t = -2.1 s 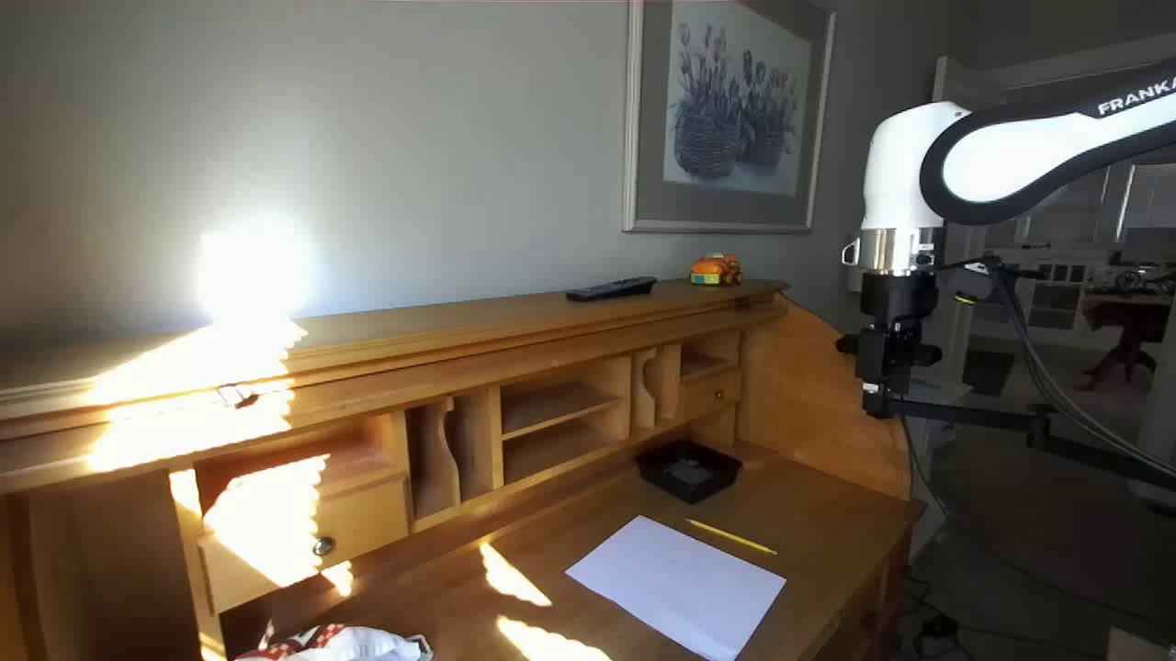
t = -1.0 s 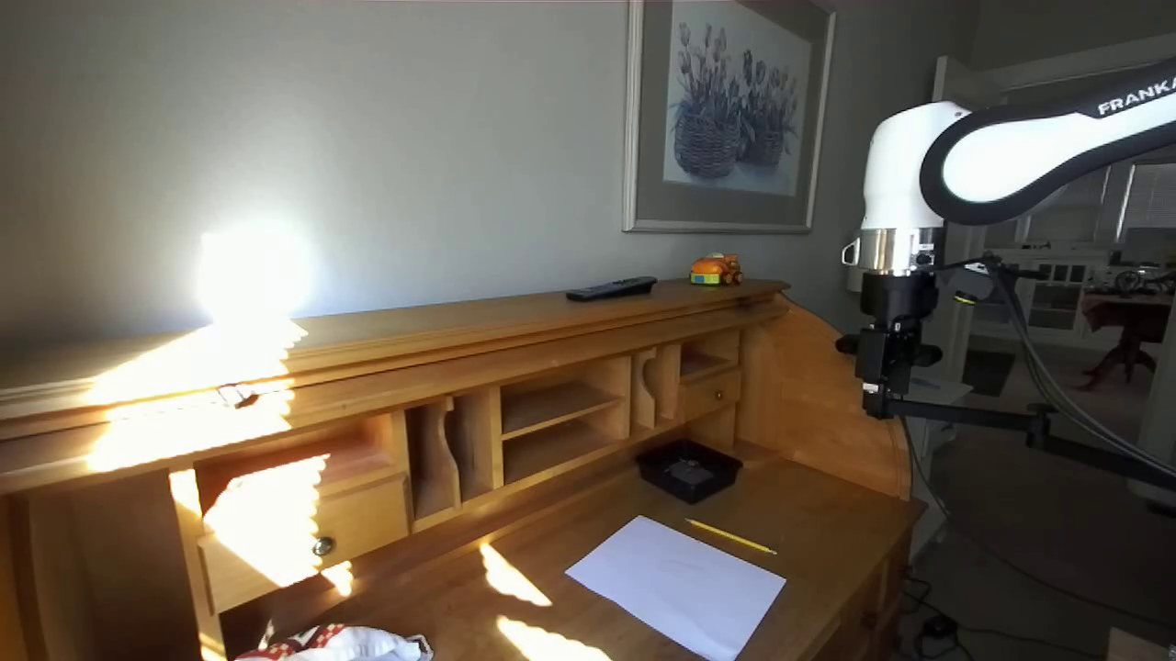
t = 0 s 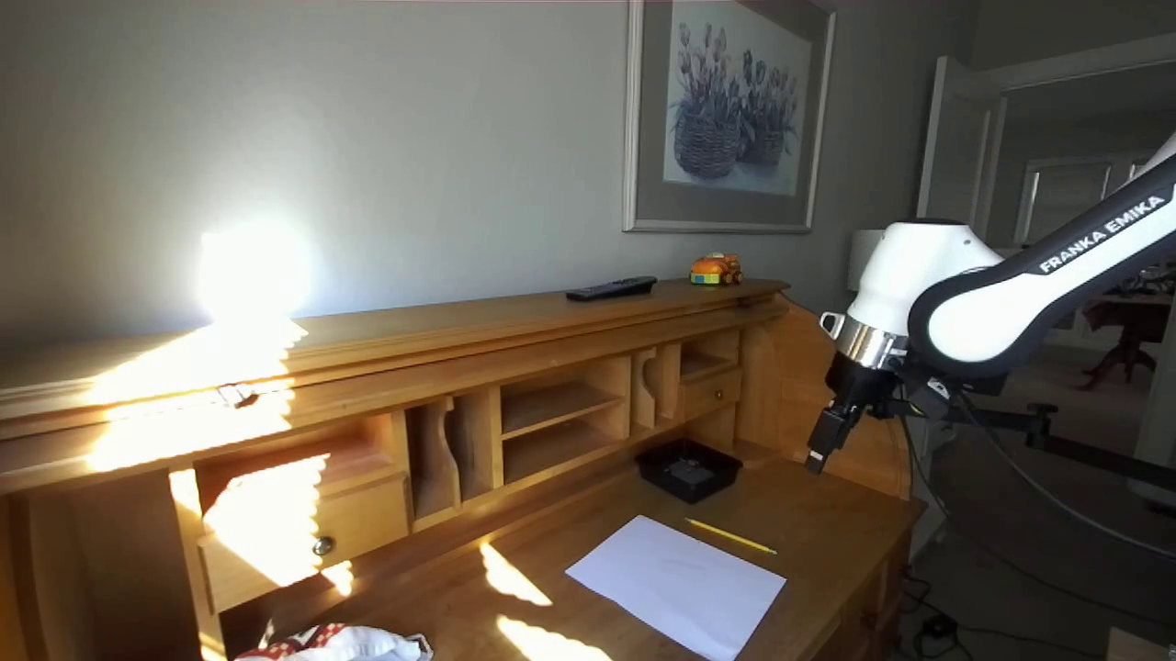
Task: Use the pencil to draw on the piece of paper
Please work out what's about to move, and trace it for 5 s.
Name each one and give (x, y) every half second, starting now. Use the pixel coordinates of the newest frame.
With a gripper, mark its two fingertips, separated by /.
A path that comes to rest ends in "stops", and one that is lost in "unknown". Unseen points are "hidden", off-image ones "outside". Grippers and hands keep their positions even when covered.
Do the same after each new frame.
gripper: (831, 446)/(811, 468) (804, 473)/(788, 496) (780, 481)/(763, 503) (764, 485)/(742, 505) (762, 485)/(740, 506) (742, 502)/(721, 524) (733, 507)/(709, 527) (728, 516)/(705, 536) (723, 518)/(701, 537) (710, 522)/(700, 532) (705, 525)/(702, 528)

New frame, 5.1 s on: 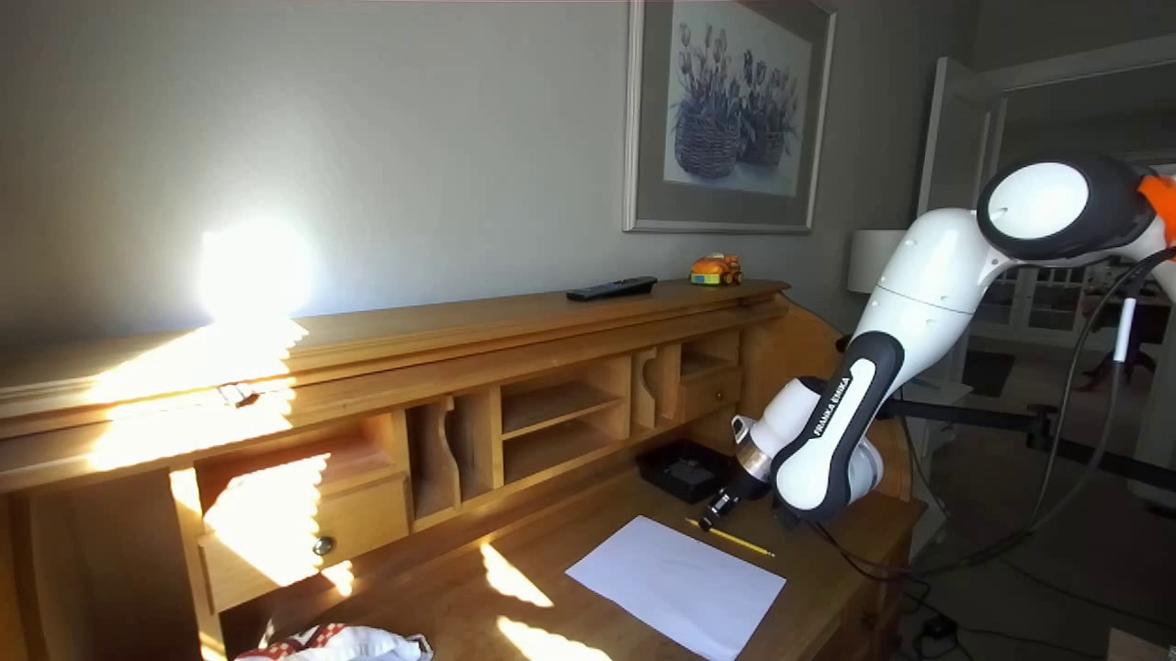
yellow pencil: (729, 538) (720, 530) (710, 522) (699, 513) (708, 508) (706, 492) (701, 493) (695, 499) (691, 488) (677, 480) (671, 504)
gripper: (705, 525)/(703, 527) (703, 528)/(701, 530) (690, 519)/(689, 521) (670, 511)/(671, 514) (681, 516)/(684, 520) (688, 503)/(691, 506) (689, 502)/(692, 505) (685, 516)/(689, 519) (681, 505)/(685, 507) (664, 494)/(668, 496) (659, 526)/(663, 528)

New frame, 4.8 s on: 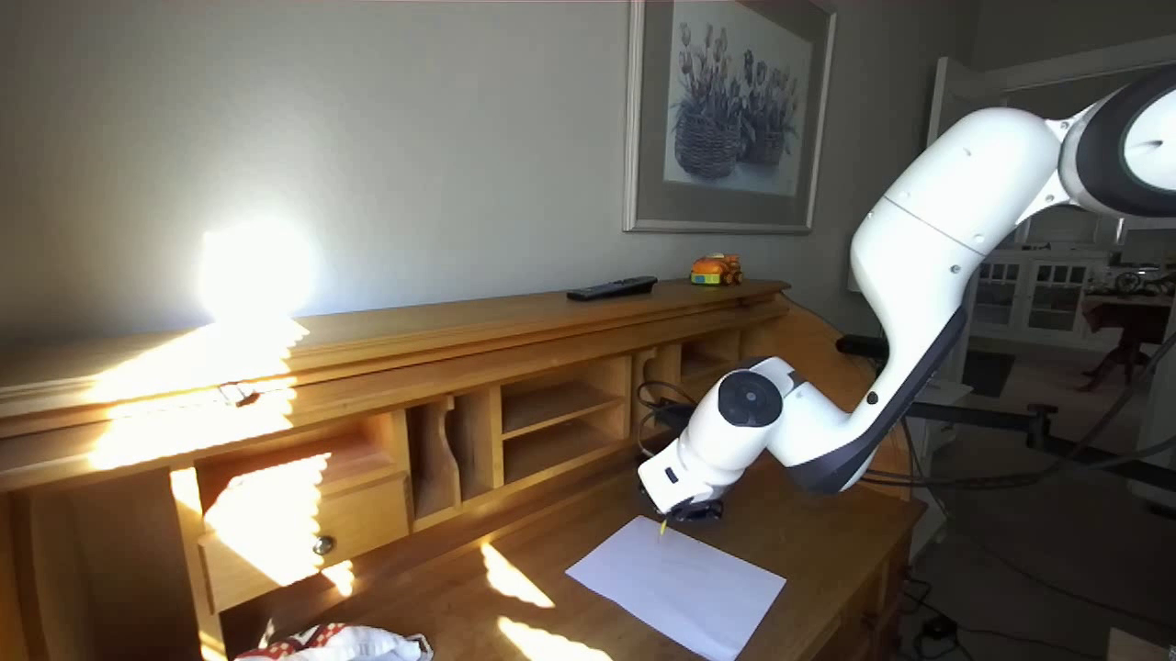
yellow pencil: (673, 498) (669, 513) (666, 521) (663, 523) (658, 525) (650, 528) (641, 531) (656, 534) (671, 538) (680, 534) (682, 526)
gripper: (661, 517)/(665, 519) (656, 533)/(661, 535) (653, 543)/(657, 545) (651, 545)/(655, 547) (646, 543)/(650, 545) (635, 548)/(639, 550) (627, 557)/(632, 558) (638, 562)/(643, 564) (658, 565)/(662, 567) (668, 556)/(673, 558) (672, 545)/(676, 547)

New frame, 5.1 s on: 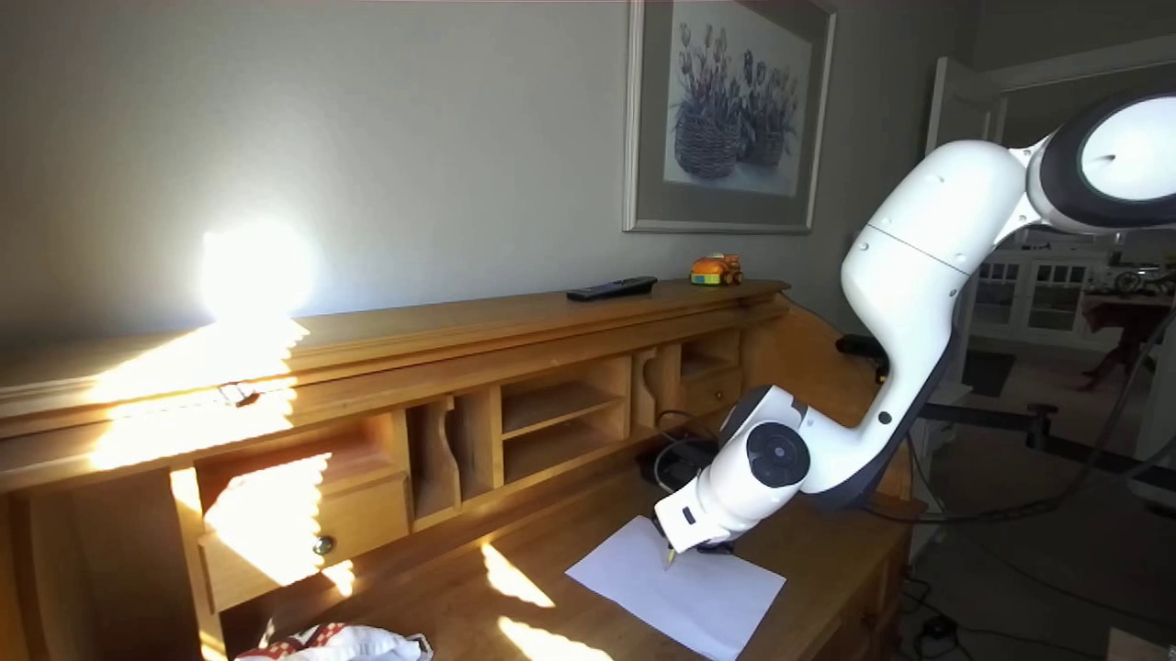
yellow pencil: (682, 523) (670, 523) (660, 521) (656, 520) (654, 520) (654, 521) (659, 522) (668, 523) (674, 523) (683, 525) (695, 527)
white sheet of paper: (678, 584) (678, 584) (676, 584) (676, 584) (676, 584) (678, 584) (683, 584) (694, 586) (700, 586) (709, 587) (720, 589)
gripper: (670, 544)/(675, 546) (657, 545)/(662, 547) (648, 543)/(652, 545) (642, 541)/(646, 543) (642, 543)/(646, 544) (643, 542)/(647, 544) (646, 543)/(650, 545) (657, 546)/(661, 548) (661, 545)/(666, 547) (666, 546)/(670, 548) (681, 549)/(685, 551)

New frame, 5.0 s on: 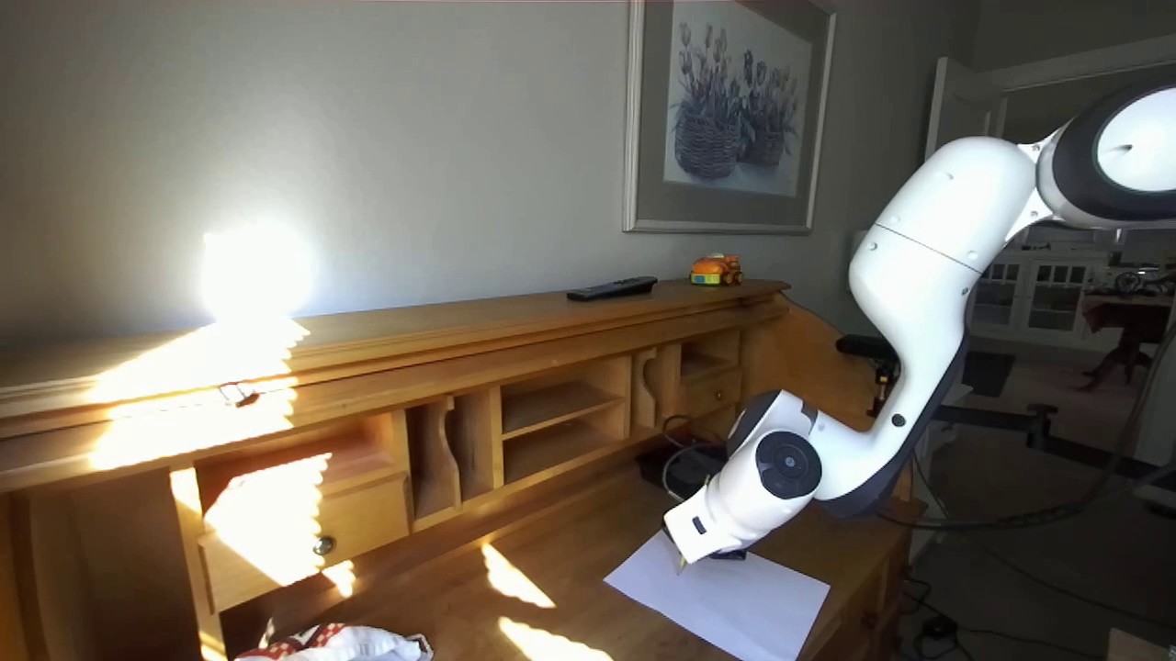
yellow pencil: (695, 527) (697, 525) (678, 520) (673, 516) (669, 512) (679, 513) (692, 518) (692, 525) (683, 530) stops
gripper: (681, 549)/(685, 551) (685, 547)/(689, 549) (668, 543)/(672, 544) (658, 543)/(662, 545) (661, 535)/(666, 537) (672, 532)/(677, 533) (688, 536)/(692, 537) (686, 543)/(691, 544) (677, 548)/(681, 549) (670, 544)/(675, 545) (672, 537)/(676, 538)

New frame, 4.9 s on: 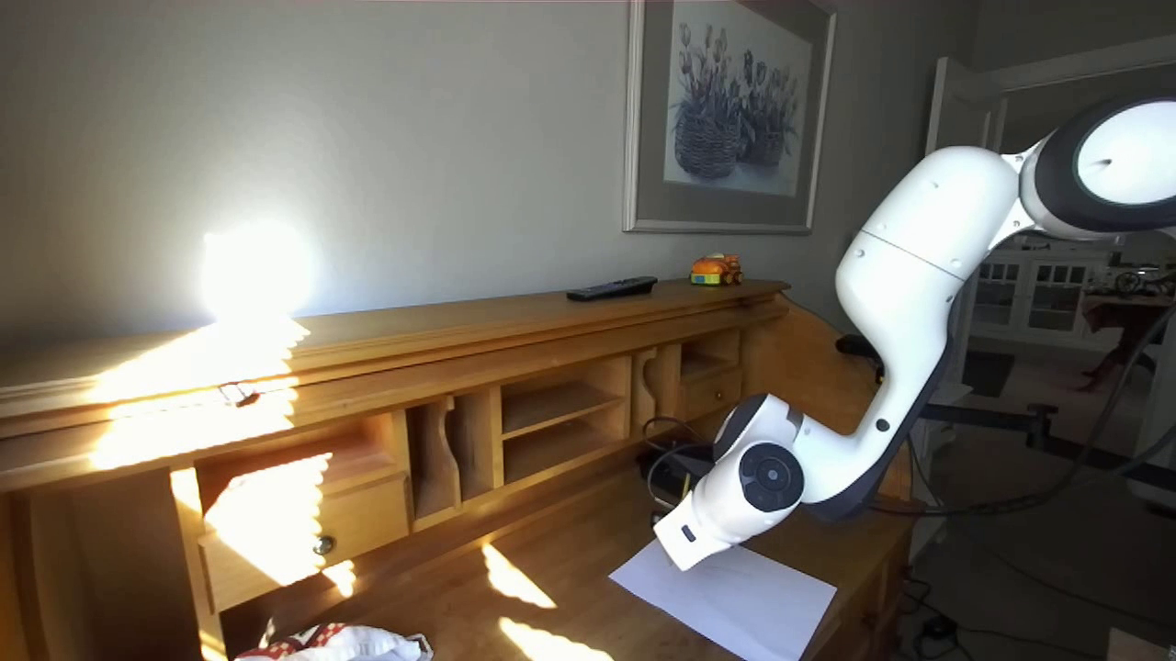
yellow pencil: (678, 523) (681, 516) (684, 507) (691, 528) (685, 564) (670, 586) (668, 598) (671, 611) (673, 617) stops
gripper: (671, 540)/(675, 541) (675, 532)/(679, 533) (674, 526)/(679, 527) (681, 552)/(685, 554) (667, 577)/(671, 581) (651, 607)/(656, 611) (649, 618)/(653, 623) (649, 626)/(652, 631) (642, 627)/(654, 644) (633, 625)/outside (649, 575)/(707, 620)

